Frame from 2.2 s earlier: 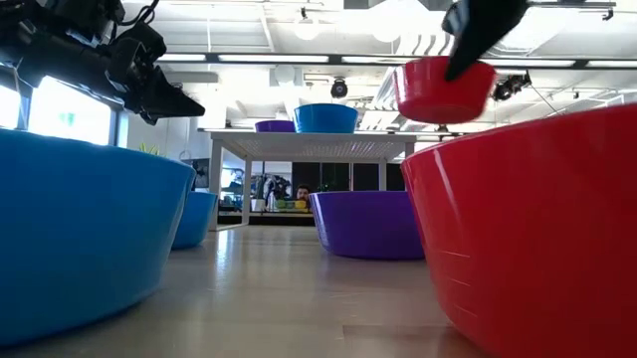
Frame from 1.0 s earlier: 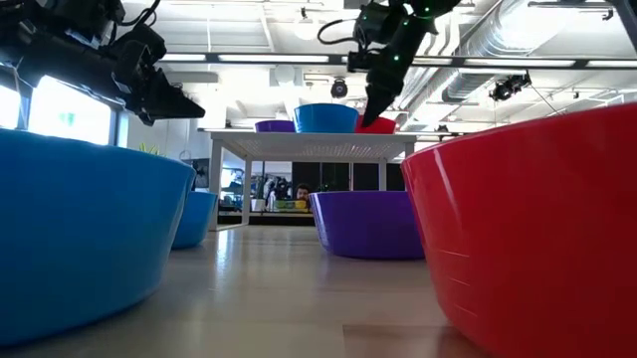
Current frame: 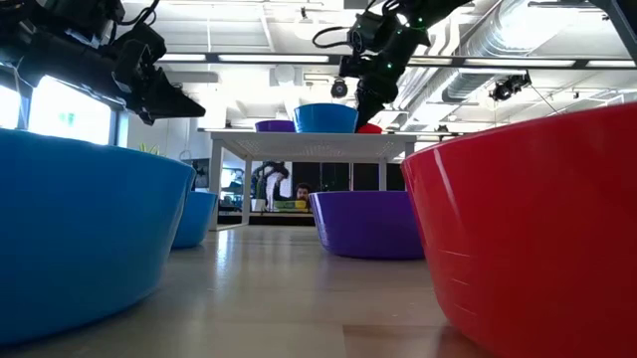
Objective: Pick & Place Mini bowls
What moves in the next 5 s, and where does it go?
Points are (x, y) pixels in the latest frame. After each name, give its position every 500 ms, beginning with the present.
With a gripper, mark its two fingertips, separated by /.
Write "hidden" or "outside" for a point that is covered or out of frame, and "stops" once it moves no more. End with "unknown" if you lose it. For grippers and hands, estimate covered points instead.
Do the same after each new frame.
blue mini bowl: (161, 220) (161, 220) (161, 220) (161, 220) (161, 220) (161, 220) (161, 220) (161, 220) (161, 220) (174, 195) (237, 69)
robot's left gripper: (205, 111)/(205, 111) (205, 111)/(205, 111) (205, 111)/(205, 111) (203, 107)/(203, 107) (187, 120)/(187, 120) (175, 101)/(175, 101) (168, 100)/(161, 97) (145, 140)/(110, 137) (128, 193)/(107, 197) (109, 214)/(107, 215) (227, 59)/(226, 58)
robot's right gripper: (351, 132)/(351, 132) (347, 126)/(347, 126) (359, 71)/(359, 72) (384, 55)/(384, 55) (417, 41)/(417, 41) (419, 41)/(419, 41) (419, 48)/(419, 48) (419, 52)/(419, 52) stops

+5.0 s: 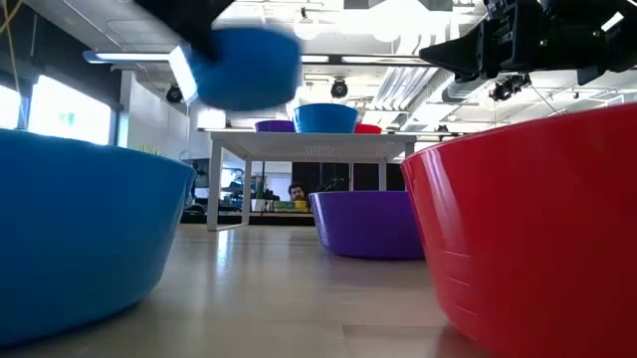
blue mini bowl: (237, 69) (304, 49) (317, 79) (320, 95) (321, 105) (324, 115) stops
robot's left gripper: (227, 59)/(226, 58) (316, 38)/(316, 38) (325, 82)/(325, 82) (327, 84)/(327, 83) (330, 105)/(330, 105) (325, 105)/(327, 104) (316, 74)/(316, 73) (282, 67)/(282, 66) (222, 48)/(222, 47) (216, 85)/(216, 85) (215, 89)/(215, 88)
robot's right gripper: (419, 53)/(419, 53) (419, 56)/(419, 56) (419, 56)/(419, 56) (419, 56)/(419, 56) (419, 57)/(419, 57) (419, 57)/(419, 57) (419, 58)/(419, 58) (417, 69)/(417, 69) (428, 107)/(428, 107) (462, 169)/(464, 169) (464, 207)/(472, 204)

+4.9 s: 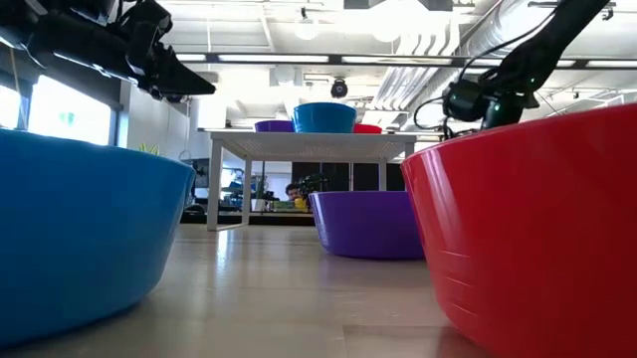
robot's right gripper: (466, 204)/(474, 202) (468, 209)/(469, 209) (461, 204)/(461, 204) (460, 189)/(465, 189) (485, 203)/(495, 202) (485, 203)/(494, 202) (486, 211)/(495, 210) (479, 209)/(487, 209) (485, 204)/(494, 203) (478, 209)/(489, 210) (477, 208)/(477, 208)

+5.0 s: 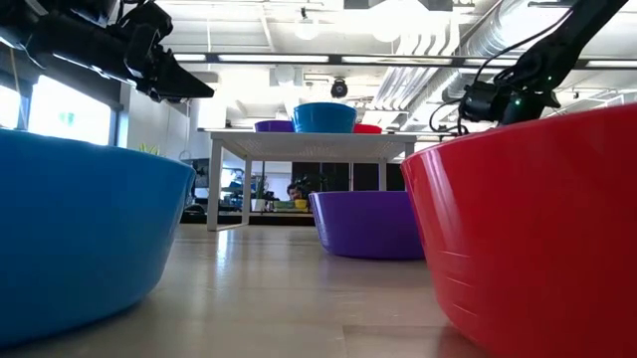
red mini bowl: hidden hidden (405, 80) (377, 106) (364, 121) (364, 125) stops
robot's left gripper: (214, 92)/(214, 92) (214, 92)/(214, 92) (214, 92)/(214, 92) (214, 92)/(214, 92) (214, 92)/(214, 92) (214, 92)/(214, 92) (214, 91)/(214, 91) (212, 90)/(212, 90) (201, 83)/(201, 83) (204, 86)/(204, 86) (199, 101)/(198, 101)
robot's right gripper: (477, 208)/(477, 208) (476, 165)/(476, 165) (440, 86)/(440, 86) (381, 101)/(381, 101) (374, 119)/(375, 120) (370, 117)/(374, 118) (358, 84)/(359, 84) (399, 65)/(399, 65) (415, 77)/(415, 77) (415, 81)/(415, 81) (415, 82)/(415, 82)

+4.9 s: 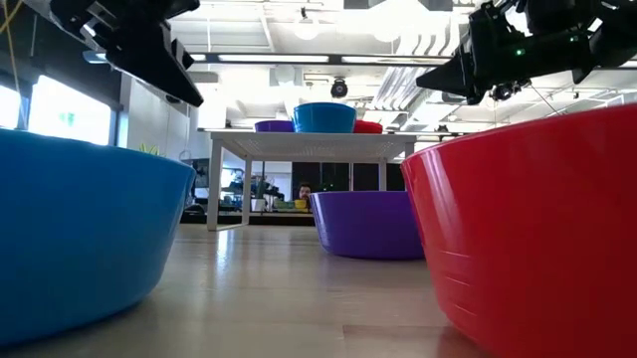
purple mini bowl: (376, 225) (376, 225) (376, 225) (376, 225) (376, 225) (376, 225) (376, 225) (376, 225) (376, 225) (367, 224) (344, 223)
robot's left gripper: (200, 102)/(200, 102) (198, 99)/(198, 99) (207, 110)/(207, 110) (218, 121)/(218, 121) (222, 120)/(222, 120) (222, 131)/(221, 130) (223, 132)/(223, 132) (227, 135)/(227, 135) stops
robot's right gripper: (415, 82)/(415, 82) (415, 83)/(415, 83) (416, 85)/(416, 85) (416, 84)/(416, 84) (414, 60)/(414, 60) (427, 49)/(426, 50) (458, 44)/(451, 48) (469, 113)/(450, 111) (466, 186)/(432, 172) (430, 209)/(425, 207) (355, 149)/(355, 148)

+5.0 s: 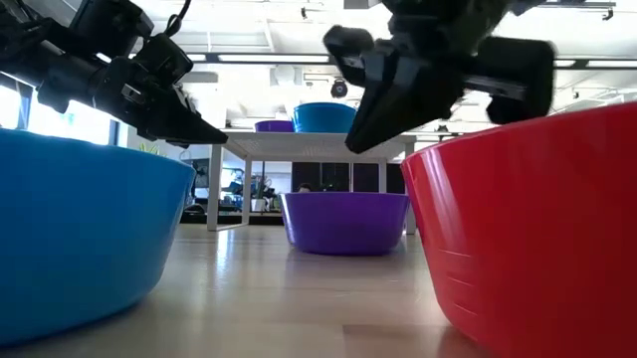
purple mini bowl: (344, 223) (318, 210) (292, 198) (266, 186) (243, 218) (242, 219) (241, 215) (240, 203) (248, 211) (256, 218) (259, 220)
robot's left gripper: (226, 138)/(225, 137) (226, 137)/(226, 137) (226, 138)/(225, 138) (226, 136)/(226, 136) (225, 139)/(225, 139) (218, 153)/(217, 153) (216, 170)/(217, 166) (209, 214)/(212, 210) (214, 212)/(214, 212) (231, 194)/(234, 188) (238, 188)/(240, 180)
robot's right gripper: (355, 149)/(355, 148) (405, 186)/(382, 175) (384, 233)/(379, 231) (296, 200)/(296, 200) (272, 214)/(266, 209) (315, 180)/(313, 179) (408, 119)/(408, 119) (435, 87)/(435, 87) stops

